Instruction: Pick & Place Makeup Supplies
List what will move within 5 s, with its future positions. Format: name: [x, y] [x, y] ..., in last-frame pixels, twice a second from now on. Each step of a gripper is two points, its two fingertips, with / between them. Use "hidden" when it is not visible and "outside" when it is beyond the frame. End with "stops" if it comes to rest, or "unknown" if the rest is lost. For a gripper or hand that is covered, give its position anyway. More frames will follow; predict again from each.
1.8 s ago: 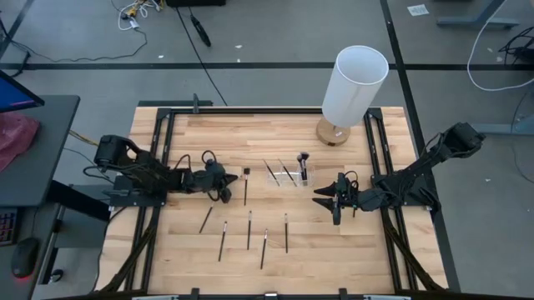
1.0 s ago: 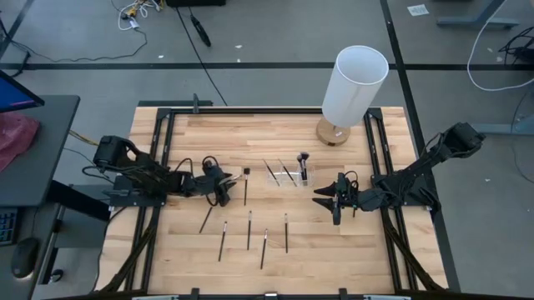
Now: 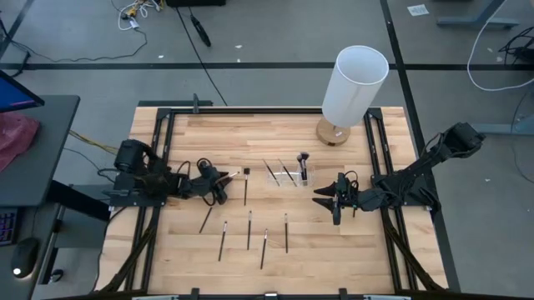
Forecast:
thin black makeup brush: [224, 180] [223, 179] [223, 178] [224, 181] [228, 181] [238, 181] [262, 188] [277, 195] [280, 198] [283, 198] [291, 194]
robot's left gripper: [229, 174]/[233, 179] [231, 177]/[232, 178] [231, 179]/[232, 179] [234, 181]/[234, 182] [237, 179]/[237, 180] [246, 178]/[246, 178] [275, 188]/[275, 189] [288, 195]/[288, 196] [290, 198]/[289, 199] [290, 198]/[289, 199] [284, 187]/[284, 197]
robot's right gripper: [312, 199]/[314, 192] [312, 199]/[314, 192] [312, 199]/[314, 192] [312, 199]/[314, 192] [312, 199]/[314, 192] [312, 199]/[314, 192] [308, 203]/[309, 195] [301, 202]/[301, 192] [292, 206]/[292, 196] [290, 202]/[290, 201] [297, 194]/[297, 194]

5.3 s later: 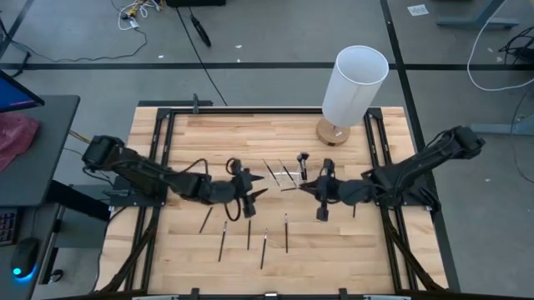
thin black makeup brush: [297, 188] [302, 168] [297, 160] [293, 161] [288, 165] stops
robot's left gripper: [264, 178]/[268, 189] [251, 180]/[256, 189] [252, 178]/[257, 187] [252, 178]/[257, 187] [252, 178]/[257, 187] [252, 178]/[257, 187] [251, 179]/[257, 188] [252, 190]/[257, 200] [221, 219]/[226, 227] [203, 211]/[209, 218] [203, 202]/[213, 212]
robot's right gripper: [299, 186]/[299, 186] [301, 162]/[301, 162] [293, 165]/[293, 165] [291, 166]/[291, 165] [285, 161]/[285, 158] [283, 157]/[283, 155] [290, 178]/[290, 175] [303, 223]/[302, 220] [304, 212]/[305, 210] [303, 208]/[303, 206] [302, 206]/[303, 204]

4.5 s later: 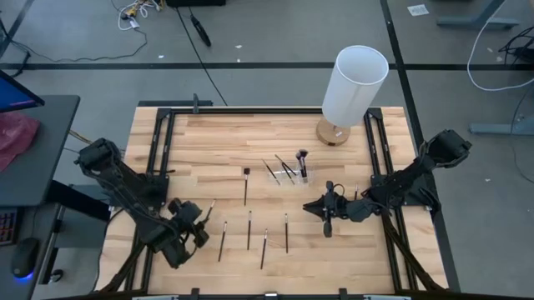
robot's left gripper: [203, 211]/[209, 218] [203, 202]/[213, 212] [206, 201]/[214, 209] [209, 205]/[211, 207] [214, 210]/[214, 210] [211, 212]/[211, 213] [199, 206]/[208, 212] [200, 206]/[208, 211] [206, 210]/[207, 210] [213, 212]/[213, 212] [231, 207]/[231, 207]

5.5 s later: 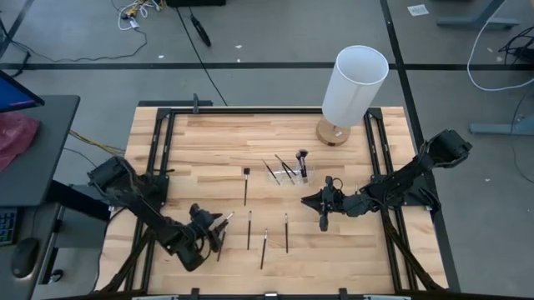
robot's left gripper: [223, 215]/[229, 223] [223, 211]/[228, 217] [224, 211]/[227, 215] [225, 211]/[226, 213] [225, 211]/[226, 212] [223, 215]/[224, 216] [222, 213]/[224, 217] [220, 214]/[222, 217] [220, 215]/[221, 216] [223, 216]/[223, 216] [233, 213]/[233, 214]

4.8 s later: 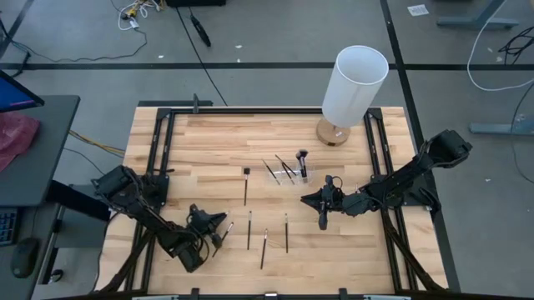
black makeup brush with pale tip: [216, 223] [235, 219] hidden hidden hidden hidden hidden [235, 197] stops
robot's left gripper: [226, 214]/[227, 214] [249, 212]/[249, 212] [254, 207]/[256, 212] [267, 226]/[265, 237] [251, 206]/[249, 215] [239, 196]/[238, 205] [238, 195]/[237, 202] [243, 199]/[243, 202] stops

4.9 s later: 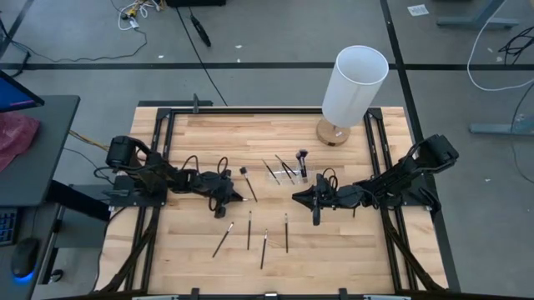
black makeup brush with pale tip: [233, 197] [234, 194] [236, 190] [238, 188] [239, 190] [243, 193] [242, 197] [244, 203] [257, 200] [269, 199] [272, 201]
robot's left gripper: [243, 199]/[243, 199] [245, 200]/[245, 201] [237, 181]/[237, 191] [239, 183]/[238, 191] [239, 195]/[239, 199] [241, 200]/[241, 201] [242, 200]/[242, 200] [246, 203]/[246, 204] [258, 200]/[258, 201] [271, 199]/[271, 199] [274, 200]/[274, 201]
robot's right gripper: [292, 198]/[292, 196] [292, 198]/[292, 196] [292, 198]/[292, 196] [292, 198]/[292, 196] [292, 198]/[292, 196] [292, 198]/[292, 196] [292, 198]/[292, 196] [292, 198]/[292, 196] [292, 199]/[293, 196] [279, 201]/[281, 192] [282, 202]/[283, 195]

